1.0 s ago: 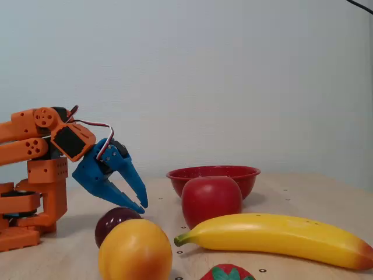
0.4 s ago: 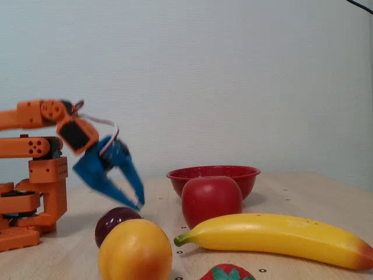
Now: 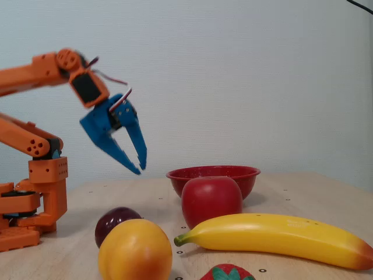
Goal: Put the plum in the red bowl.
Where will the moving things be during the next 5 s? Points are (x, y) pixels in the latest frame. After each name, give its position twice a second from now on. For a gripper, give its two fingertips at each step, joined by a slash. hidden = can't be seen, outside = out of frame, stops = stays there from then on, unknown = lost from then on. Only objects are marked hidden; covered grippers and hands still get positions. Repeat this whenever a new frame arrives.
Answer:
dark purple plum: (119, 230) (119, 230) (119, 230) (119, 230) (119, 230) (118, 230) (127, 198) (143, 143) (164, 146) (188, 164) (211, 181)
blue robot gripper: (139, 174)/(144, 169) (104, 172)/(138, 169) (76, 188)/(143, 181) (81, 217)/(149, 212) (84, 235)/(154, 226) (88, 240)/(153, 228) (99, 209)/(160, 196) (116, 156)/(173, 142) (138, 149)/(189, 135) (162, 155)/(206, 139) (186, 160)/(223, 144)

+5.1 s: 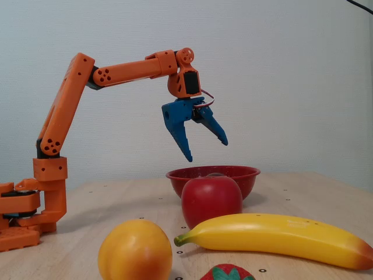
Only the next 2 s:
blue robot gripper: (191, 161)/(226, 145) (185, 121)/(201, 111) (177, 112)/(181, 107) (166, 151)/(169, 146) (154, 189)/(156, 184)

